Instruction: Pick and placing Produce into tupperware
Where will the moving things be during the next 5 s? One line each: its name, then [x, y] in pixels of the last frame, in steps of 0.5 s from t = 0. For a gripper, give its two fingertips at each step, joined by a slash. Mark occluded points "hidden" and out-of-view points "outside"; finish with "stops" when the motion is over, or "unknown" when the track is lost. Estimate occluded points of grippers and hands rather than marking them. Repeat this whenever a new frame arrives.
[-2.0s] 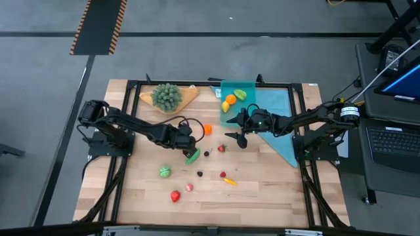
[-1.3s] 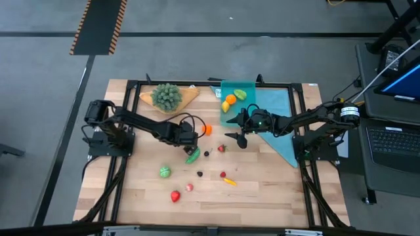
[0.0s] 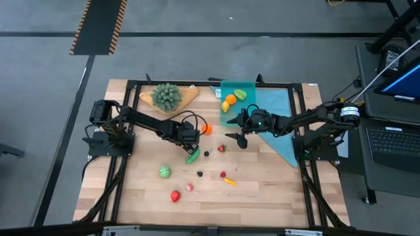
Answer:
tan toy potato: hidden hidden hidden hidden [179, 124] [179, 126] [180, 127] [183, 124] [196, 118] [214, 112] [226, 109]
robot's left gripper: [183, 138]/[189, 143] [183, 138]/[188, 143] [183, 128]/[186, 134] [178, 121]/[181, 127] [180, 121]/[182, 127] [184, 122]/[185, 129] [184, 125]/[184, 132] [186, 121]/[187, 128] [199, 116]/[201, 122] [215, 108]/[217, 115] [230, 102]/[233, 109]
robot's right gripper: [225, 135]/[227, 123] [225, 135]/[227, 123] [225, 135]/[227, 123] [225, 138]/[226, 126] [235, 129]/[235, 116] [249, 131]/[249, 117] [253, 139]/[252, 125] [253, 138]/[252, 124] stops

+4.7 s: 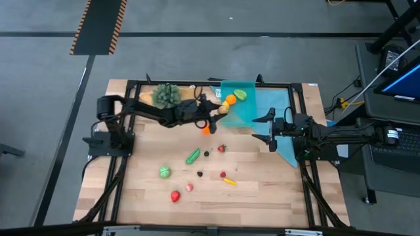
tan toy potato: [223, 109] [228, 108] [229, 105] [230, 105] [232, 108] [233, 114] [235, 119] stops
robot's left gripper: [225, 107]/[227, 113] [230, 103]/[233, 109] [228, 104]/[231, 110] [229, 102]/[231, 108] [233, 109]/[235, 115] [233, 110]/[235, 116] [234, 108]/[236, 115] [232, 105]/[233, 113] [220, 112]/[222, 120] [193, 113]/[193, 123] [177, 125]/[176, 134]
robot's right gripper: [252, 135]/[252, 121] [252, 136]/[252, 122] [252, 136]/[252, 123] [252, 136]/[252, 123] [252, 136]/[252, 123] [252, 137]/[252, 123] [252, 137]/[252, 124] stops

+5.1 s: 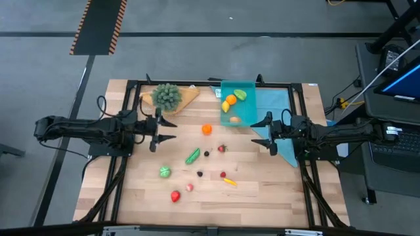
small strawberry with green leaves: [222, 148] [222, 148] [222, 148] [222, 148] [222, 148] [222, 148] [222, 149] [221, 149] [221, 149] [220, 145] [229, 130]
robot's left gripper: [178, 128]/[177, 137] [180, 137]/[178, 146] stops
robot's right gripper: [251, 140]/[250, 127] [250, 150]/[248, 136] [245, 160]/[243, 145] [237, 161]/[236, 147] [228, 159]/[228, 145] [225, 158]/[226, 146] [224, 156]/[225, 146] [224, 154]/[225, 148] [224, 151]/[225, 149] [223, 148]/[223, 147] [232, 128]/[232, 128]

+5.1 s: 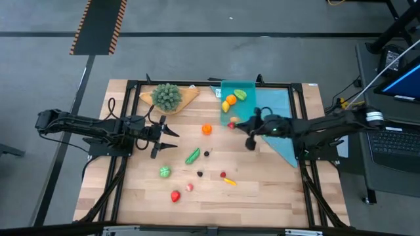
small strawberry with green leaves: [232, 125] [239, 124] [246, 110] [246, 103] [244, 102] [244, 101] [243, 106] [242, 111] [240, 115] stops
robot's left gripper: [180, 137]/[178, 146] [180, 137]/[178, 146] [180, 133]/[179, 142] [180, 132]/[179, 141] [180, 129]/[179, 138] stops
robot's right gripper: [236, 126]/[236, 126] [244, 126]/[244, 126] [250, 107]/[250, 107] [250, 106]/[250, 105] [247, 104]/[247, 104] [247, 102]/[247, 102] [246, 108]/[246, 108] [246, 113]/[246, 113] [243, 113]/[245, 111] [235, 104]/[237, 101] [233, 106]/[236, 102]

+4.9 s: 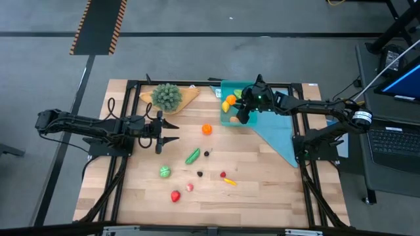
robot's left gripper: [179, 129]/[179, 138] [179, 129]/[179, 138] [179, 129]/[179, 138] [172, 134]/[171, 144] [165, 142]/[164, 151] [165, 158]/[165, 167] [164, 169]/[167, 178] [162, 172]/[167, 181] [164, 175]/[168, 183] stops
robot's right gripper: [234, 106]/[236, 102] [233, 109]/[235, 105] [229, 115]/[233, 105] [228, 116]/[233, 104] [227, 122]/[231, 110] [226, 126]/[230, 113] [222, 130]/[225, 116] [220, 138]/[219, 123] [220, 144]/[218, 128] stops

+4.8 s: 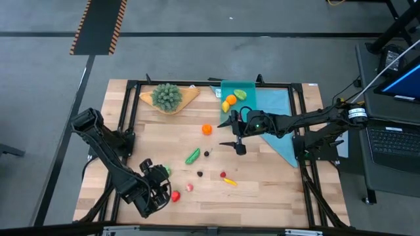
robot's left gripper: [165, 173]/[170, 182] [164, 170]/[171, 183] [164, 170]/[171, 183] [166, 167]/[173, 180] [163, 165]/[169, 178] [164, 164]/[169, 178] stops
robot's right gripper: [220, 144]/[218, 128] [220, 144]/[218, 128] [223, 147]/[219, 130] [225, 153]/[220, 136] stops

